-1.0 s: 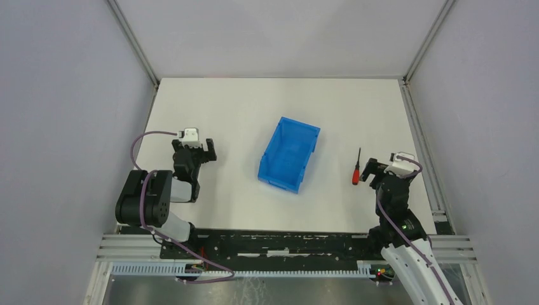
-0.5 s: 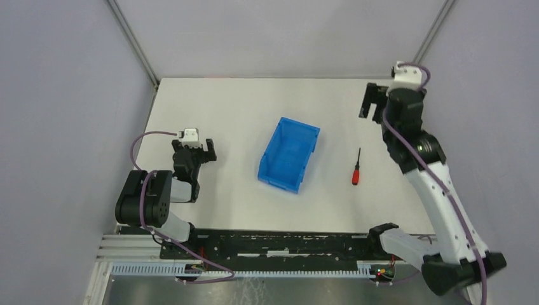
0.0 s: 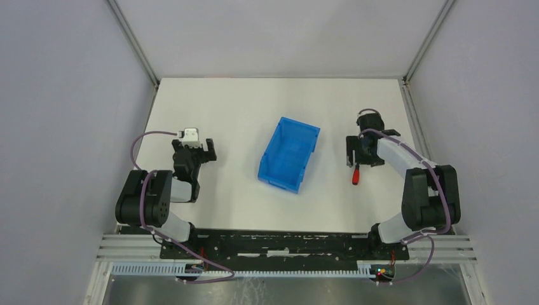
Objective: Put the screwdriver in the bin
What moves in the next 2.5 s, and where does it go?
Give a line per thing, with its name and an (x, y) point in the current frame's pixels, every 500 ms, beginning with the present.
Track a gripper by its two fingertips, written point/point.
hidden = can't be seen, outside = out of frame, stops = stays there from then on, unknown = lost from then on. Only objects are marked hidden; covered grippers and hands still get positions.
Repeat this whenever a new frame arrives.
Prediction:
red-handled screwdriver: (357, 168) (360, 164) (337, 135) (298, 145) (291, 158) (296, 161)
right gripper: (349, 166)/(362, 166) (359, 166)/(362, 166) (335, 138)/(339, 140) (296, 146)/(300, 147) (285, 146)/(292, 147) (296, 126)/(311, 128)

